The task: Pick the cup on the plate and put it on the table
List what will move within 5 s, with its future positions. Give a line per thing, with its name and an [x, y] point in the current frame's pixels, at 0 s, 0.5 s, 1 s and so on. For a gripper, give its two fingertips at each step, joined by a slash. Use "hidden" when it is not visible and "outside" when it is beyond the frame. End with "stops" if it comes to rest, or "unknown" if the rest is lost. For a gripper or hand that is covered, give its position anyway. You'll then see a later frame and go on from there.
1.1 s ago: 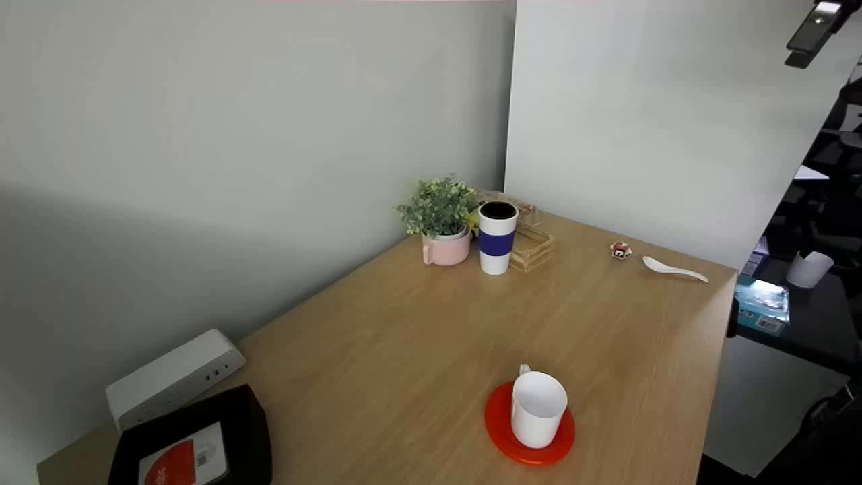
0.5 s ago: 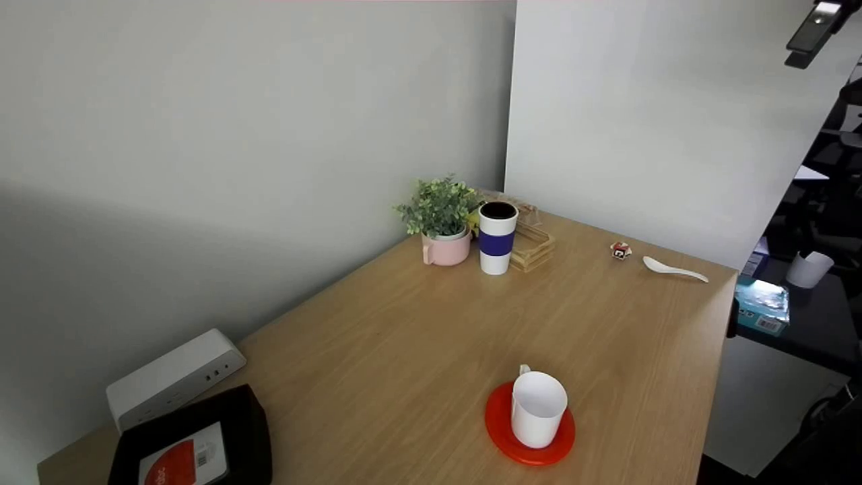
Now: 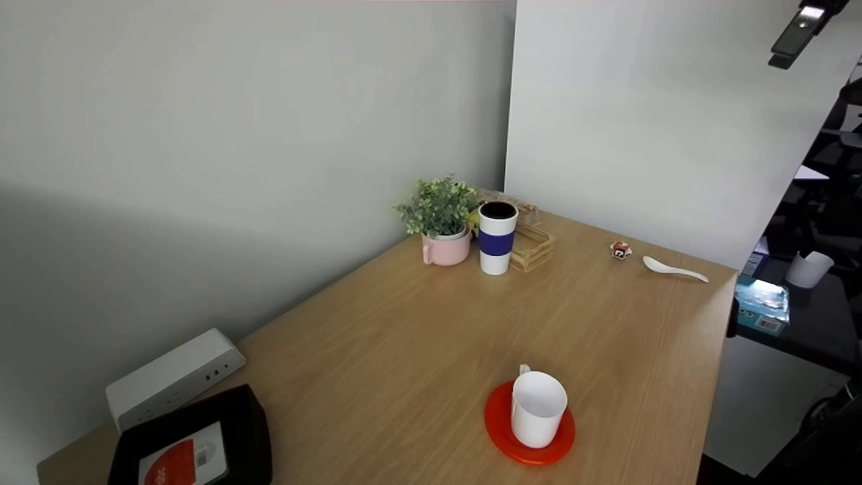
gripper: [776, 66]/[781, 56] [718, 128]/[729, 135] [703, 144]/[714, 155] [682, 170]/[693, 186] [628, 240]/[638, 271] [614, 251]/[621, 283] [571, 265]/[570, 296] [533, 317]/[531, 352] [527, 324]/[523, 360] [535, 350]/[528, 386] [535, 368]/[525, 406]

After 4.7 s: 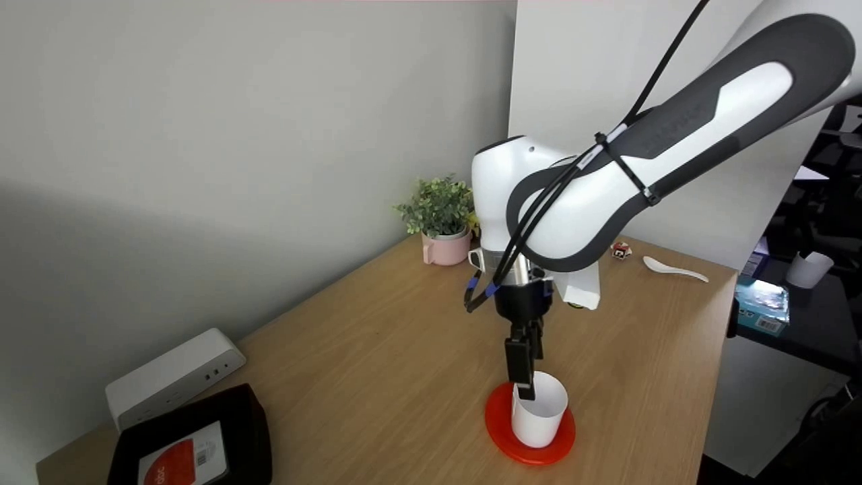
white cup: [539, 408] [532, 411] [524, 428] [519, 434] [517, 433] [538, 385] [556, 341] [555, 323] [558, 305] [574, 296] [591, 310]
red plate: [529, 422] [529, 423] [523, 441] stops
gripper: [536, 360]/[529, 397] [535, 380]/[523, 410] [530, 398]/[525, 406] [527, 407]/[527, 407] [534, 417]/[533, 418] [567, 394]/[566, 395] [583, 329]/[583, 329] [587, 318]/[586, 318] [580, 299]/[579, 299] [599, 297]/[598, 297] [619, 310]/[611, 308]

